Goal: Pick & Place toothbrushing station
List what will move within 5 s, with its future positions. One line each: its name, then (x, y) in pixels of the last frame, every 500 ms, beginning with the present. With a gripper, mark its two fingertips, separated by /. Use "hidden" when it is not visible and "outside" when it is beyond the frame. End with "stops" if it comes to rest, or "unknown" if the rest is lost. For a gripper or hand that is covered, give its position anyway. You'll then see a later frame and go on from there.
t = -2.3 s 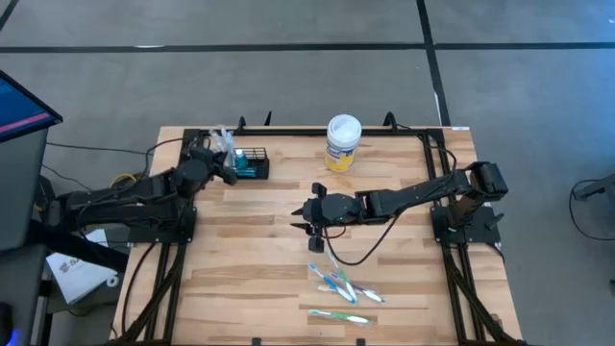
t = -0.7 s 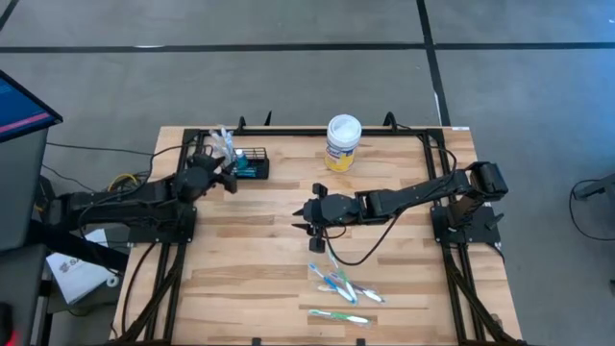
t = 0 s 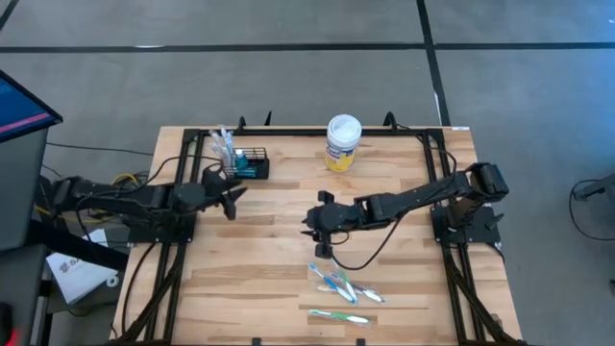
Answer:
mint green and white toothbrush: (343, 279) (343, 279) (343, 279) (343, 279) (343, 279) (343, 279) (348, 267) (340, 263) (326, 246) (314, 231) (311, 222)
purple and white toothbrush: (358, 287) (358, 287) (358, 287) (358, 287) (358, 287) (357, 287) (363, 269) stops
orange and white toothbrush: (348, 290) (348, 290) (348, 290) (348, 290) (348, 290) (348, 290) (359, 282) stops
robot's left gripper: (242, 182)/(246, 188) (249, 197)/(252, 205) (255, 202)/(258, 209) (256, 201)/(259, 209) (256, 201)/(259, 209) (256, 201)/(259, 209) (256, 201)/(259, 209) (256, 201)/(259, 209) (260, 202)/(262, 211) (265, 202)/(265, 212) (275, 199)/(276, 209)
robot's right gripper: (301, 232)/(302, 223) (321, 250)/(322, 242) (335, 263)/(337, 255) (335, 260)/(338, 253) (334, 261)/(336, 254) (332, 264)/(334, 257) (332, 261)/(332, 260) (325, 254)/(325, 254) (309, 238)/(309, 238) (300, 218)/(300, 218) (299, 210)/(299, 210)

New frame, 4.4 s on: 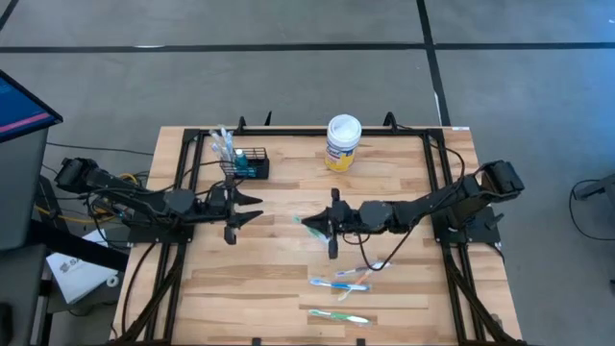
mint green and white toothbrush: (315, 233) (311, 224) (308, 217) (308, 217) (308, 217) (300, 210) (289, 200) (279, 190) (261, 164) (253, 151) (250, 148)
robot's left gripper: (262, 201)/(263, 211) (273, 199)/(274, 209) (290, 203)/(290, 213) (300, 205)/(300, 215) (304, 210)/(304, 211) (304, 210)/(304, 211) (293, 201)/(293, 202) (274, 177)/(274, 177) (264, 152)/(264, 152) (257, 140)/(257, 140) (251, 133)/(252, 133)
robot's right gripper: (301, 221)/(301, 221) (299, 210)/(299, 210) (299, 209)/(299, 209) (299, 208)/(299, 208) (299, 208)/(299, 208) (299, 208)/(299, 208) (299, 209)/(300, 201) (300, 216)/(301, 207) stops

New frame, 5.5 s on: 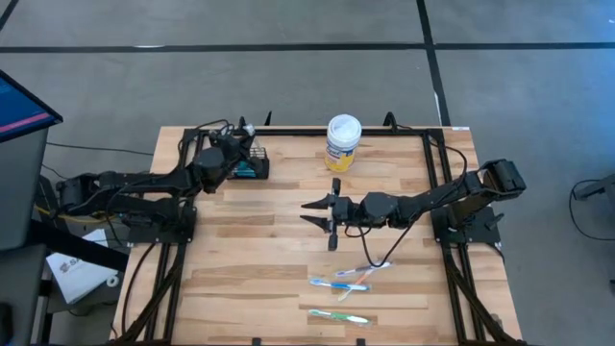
mint green and white toothbrush: (247, 145) (251, 149) (253, 152) (253, 153) (258, 154) stops
robot's left gripper: (253, 134)/(253, 135) (255, 138)/(255, 138) (258, 142)/(259, 143) (258, 142)/(260, 143) (255, 141)/(261, 144) (263, 146)/(268, 151) (278, 176)/(280, 182) (280, 189)/(282, 196) stops
robot's right gripper: (300, 216)/(301, 207) (300, 216)/(301, 207) (300, 216)/(301, 207) (300, 216)/(301, 207) (300, 216)/(301, 207) (301, 219)/(301, 210) (307, 238)/(306, 230) (328, 265)/(327, 258) (344, 273)/(343, 266) (346, 274)/(345, 266) (348, 276)/(347, 269)

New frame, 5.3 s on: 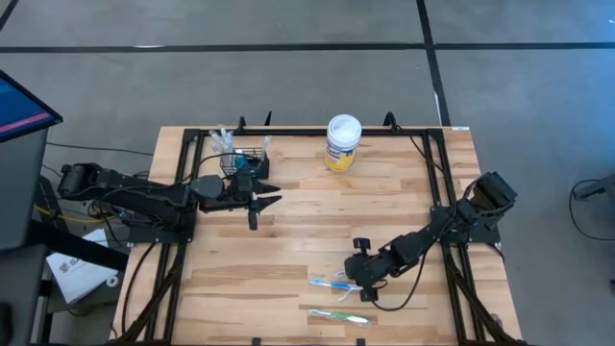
purple and white toothbrush: (363, 269) (363, 269) (363, 269) (363, 272) (359, 270) (348, 265) (333, 251) (316, 231) (307, 219) (306, 213) (306, 211)
robot's left gripper: (280, 190)/(282, 196) (280, 190)/(282, 196) (280, 190)/(282, 196) (280, 191)/(281, 197) (280, 191)/(281, 197) (280, 190)/(281, 197) (280, 190)/(281, 197) (281, 194)/(282, 201) (281, 195)/(281, 202) (290, 196)/(290, 204) (302, 200)/(301, 208)
robot's right gripper: (349, 278)/(348, 271) (348, 276)/(347, 269) (348, 276)/(347, 269) (345, 277)/(345, 272) (342, 273)/(342, 273) (327, 261)/(327, 261) (312, 241)/(312, 241) (302, 222)/(302, 222) (297, 207)/(297, 207) stops

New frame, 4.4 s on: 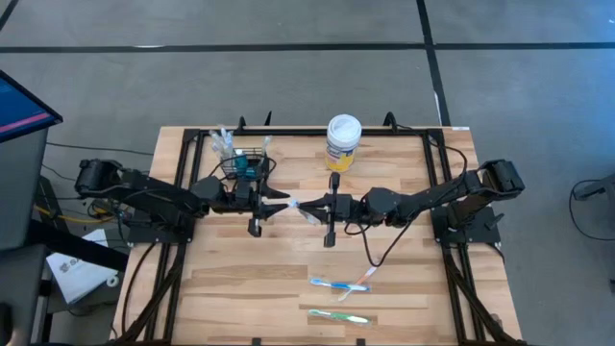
purple and white toothbrush: (306, 213) (306, 211) (305, 210) (303, 209) (301, 206) (284, 192) (268, 171) (256, 158) (249, 150) stops
robot's left gripper: (290, 196)/(290, 204) (300, 200)/(299, 208) (303, 203)/(302, 207) (303, 205)/(303, 206) (302, 201)/(302, 201) (279, 185)/(279, 185) (266, 168)/(266, 168) (259, 152)/(259, 152) (252, 143)/(253, 143) (249, 140)/(250, 140) (254, 144)/(254, 144)

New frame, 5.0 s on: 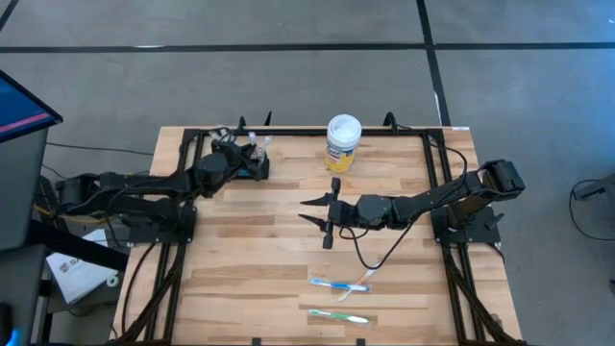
purple and white toothbrush: (250, 151) (250, 150) (256, 151) (261, 151) stops
robot's left gripper: (254, 144)/(254, 144) (253, 143)/(254, 144) (253, 144)/(257, 146) (254, 144)/(257, 146) (271, 162)/(273, 165) (280, 186)/(281, 190) (282, 201)/(282, 204) (282, 206)/(282, 210) (281, 223)/(280, 227) stops
robot's right gripper: (299, 214)/(300, 204) (299, 214)/(300, 204) (299, 214)/(300, 204) (299, 215)/(300, 205) (300, 220)/(301, 210) (308, 239)/(307, 229) (326, 266)/(324, 257) (336, 277)/(335, 268) (341, 288)/(340, 280) (338, 288)/(337, 281) (335, 285)/(335, 283)

